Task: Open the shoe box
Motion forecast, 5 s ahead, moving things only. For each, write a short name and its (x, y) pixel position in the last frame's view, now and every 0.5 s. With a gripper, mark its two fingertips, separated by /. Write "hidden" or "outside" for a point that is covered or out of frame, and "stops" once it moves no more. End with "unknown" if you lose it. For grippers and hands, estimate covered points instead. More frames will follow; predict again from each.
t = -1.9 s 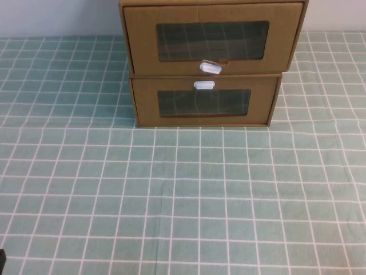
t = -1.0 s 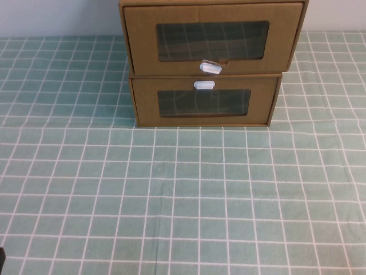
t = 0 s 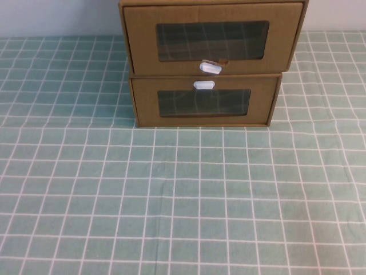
brown cardboard shoe box drawer with window: (213, 40) (213, 40) (213, 40) (213, 40) (213, 40) (213, 40) (213, 40) (213, 41) (214, 44) stops
right gripper: outside outside outside outside (297, 129)/(296, 137) outside outside (226, 71)/(223, 92) (220, 66)/(217, 88) (214, 63)/(211, 83) (210, 62)/(208, 79)

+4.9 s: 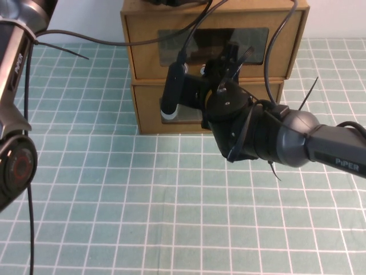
brown cardboard shoe box drawer with window: (213, 45) (213, 45) (215, 51) (219, 76) (218, 81) stops
right gripper: (210, 62)/(208, 80) (209, 65)/(207, 76) (212, 81)/(210, 91) (219, 135)/(217, 145) (217, 134)/(212, 149) (215, 125)/(208, 143) outside outside outside outside outside

